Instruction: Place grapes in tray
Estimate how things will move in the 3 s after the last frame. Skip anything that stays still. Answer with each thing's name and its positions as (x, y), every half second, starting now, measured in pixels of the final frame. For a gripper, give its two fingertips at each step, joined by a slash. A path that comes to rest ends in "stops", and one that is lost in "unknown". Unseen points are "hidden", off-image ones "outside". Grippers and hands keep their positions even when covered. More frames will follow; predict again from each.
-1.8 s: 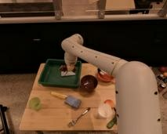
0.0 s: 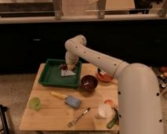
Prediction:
dark red grape bunch: (66, 68) (65, 69) (63, 70) (61, 71) (59, 73) (61, 75) (63, 79)
robot's right gripper: (68, 70)/(68, 69) (66, 72)/(66, 71) (65, 74)/(64, 73) (64, 75)/(62, 73) (66, 80)/(58, 71) (67, 80)/(57, 69) (68, 79)/(59, 67)

